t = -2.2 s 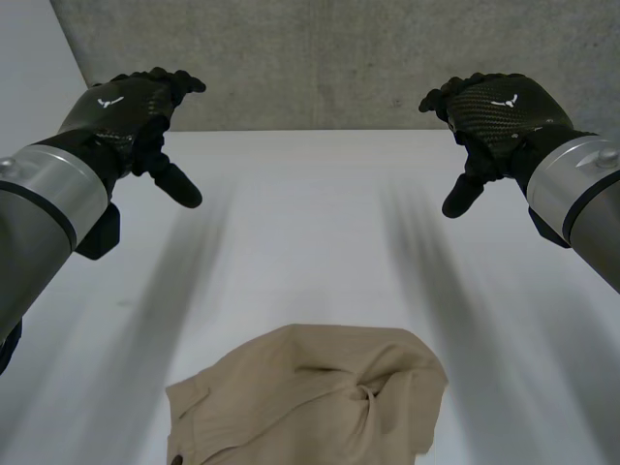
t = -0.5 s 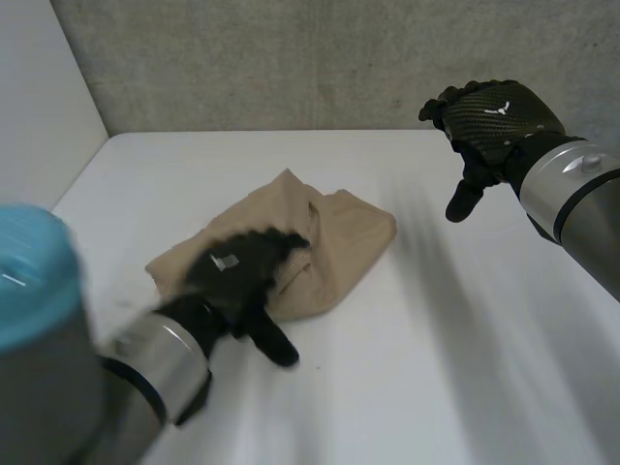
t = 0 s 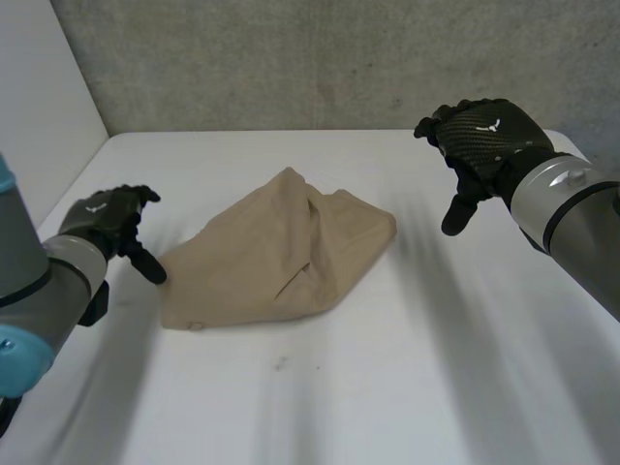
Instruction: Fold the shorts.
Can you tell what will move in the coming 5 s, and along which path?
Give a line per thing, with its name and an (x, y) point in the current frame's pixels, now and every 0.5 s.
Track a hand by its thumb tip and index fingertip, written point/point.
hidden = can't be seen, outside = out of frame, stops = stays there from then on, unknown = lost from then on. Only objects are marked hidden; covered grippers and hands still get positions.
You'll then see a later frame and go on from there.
tan shorts: (279, 260) (242, 203) (184, 87) (249, 185) (314, 283) (326, 298) (317, 125) (306, 159) (295, 255) (289, 246) (282, 237)
left robot hand: (161, 278)/(158, 200) (145, 161)/(135, 121) (391, 167)/(403, 122) (377, 224)/(390, 154) (363, 281)/(377, 186) (369, 303)/(374, 251) (238, 78)/(244, 58) (203, 182)/(207, 136) (196, 375)/(198, 294) (185, 325)/(184, 264) (174, 275)/(171, 235)
right robot hand: (448, 231)/(418, 135) (451, 228)/(420, 133) (470, 201)/(441, 99) (465, 227)/(431, 140) (461, 252)/(421, 181) (433, 259)/(405, 223) (473, 49)/(457, 43) (450, 126)/(438, 115) (408, 284)/(399, 259) (416, 261)/(407, 235) (425, 237)/(416, 211)

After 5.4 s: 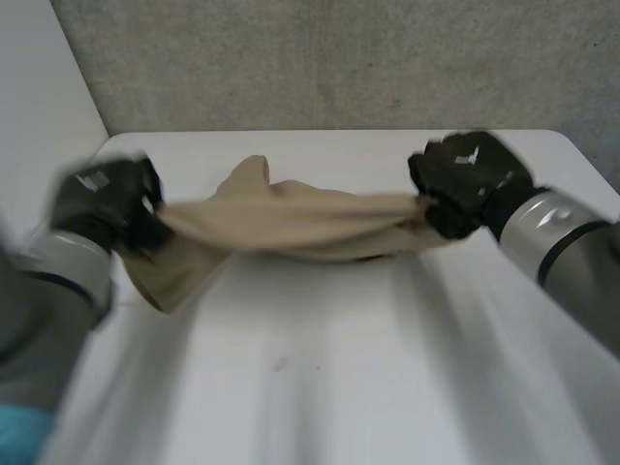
tan shorts: (276, 231) (300, 297) (306, 300) (310, 281) (310, 281) (310, 282) (311, 281) (314, 277) (319, 272) (324, 266) (323, 263)
left robot hand: (165, 235)/(160, 211) (147, 186)/(145, 158) (207, 174)/(206, 139) (213, 193)/(214, 100) (188, 362)/(207, 263) (196, 424)/(217, 338) (205, 415)/(225, 358) (210, 360)/(226, 325) (214, 299)/(226, 268) (218, 238)/(227, 212) (221, 224)/(238, 161)
right robot hand: (432, 219)/(422, 192) (437, 151)/(423, 121) (423, 174)/(412, 141) (433, 200)/(410, 133) (456, 323)/(411, 264) (460, 328)/(433, 291) (461, 319)/(441, 294) (457, 299)/(440, 274) (451, 266)/(436, 242) (444, 232)/(433, 210) (437, 211)/(424, 151)

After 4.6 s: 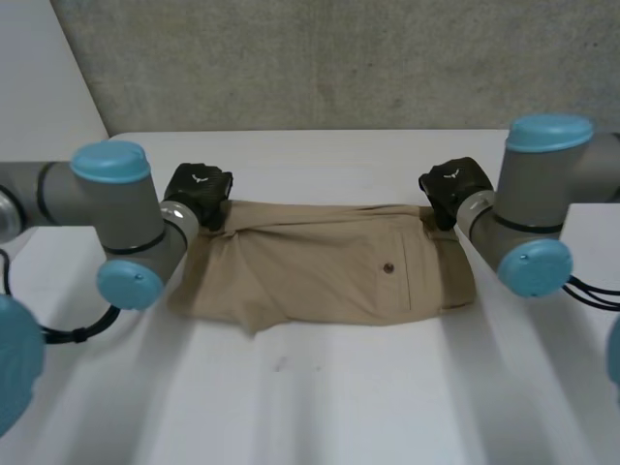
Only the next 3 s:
left robot hand: (219, 226)/(227, 201) (222, 224)/(241, 151) (214, 226)/(230, 157) (215, 220)/(230, 151) (233, 233)/(249, 154) (221, 247)/(235, 162) (208, 260)/(221, 170)
right robot hand: (443, 226)/(432, 203) (436, 207)/(421, 138) (419, 235)/(399, 172) (421, 226)/(405, 163) (435, 237)/(417, 174) (446, 267)/(426, 208) (457, 298)/(434, 241)

